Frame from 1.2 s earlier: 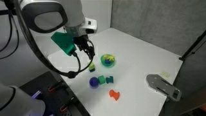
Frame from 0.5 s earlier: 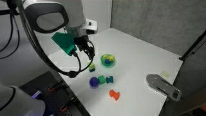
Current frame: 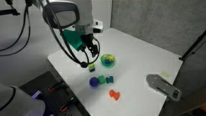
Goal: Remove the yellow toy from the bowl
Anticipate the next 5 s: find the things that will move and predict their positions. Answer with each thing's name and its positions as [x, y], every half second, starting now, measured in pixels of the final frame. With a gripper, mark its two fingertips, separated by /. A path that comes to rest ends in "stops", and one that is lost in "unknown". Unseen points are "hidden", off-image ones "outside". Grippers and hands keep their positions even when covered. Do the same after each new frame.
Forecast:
gripper: [93, 57]/[85, 50] [98, 53]/[90, 47] [103, 51]/[96, 45] [107, 53]/[101, 48] [110, 55]/[103, 51] [110, 55]/[103, 51] [112, 56]/[105, 52] [114, 57]/[107, 53] [114, 57]/[108, 54] [114, 56]/[110, 54] [114, 56]/[111, 55]

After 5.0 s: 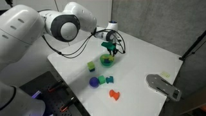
yellow spiky toy: [111, 58] [111, 58] [112, 57] [114, 54] [116, 58] [116, 64] [113, 69] [109, 68] stops
gripper: [114, 56]/[111, 55] [113, 56]/[112, 55] [113, 54]/[112, 54] [115, 51]/[114, 50] [119, 54]/[118, 54] [119, 61]/[118, 61] [117, 65]/[114, 63] [119, 64]/[112, 59] [115, 60]/[107, 55] [109, 55]/[101, 51] [106, 52]/[98, 47]

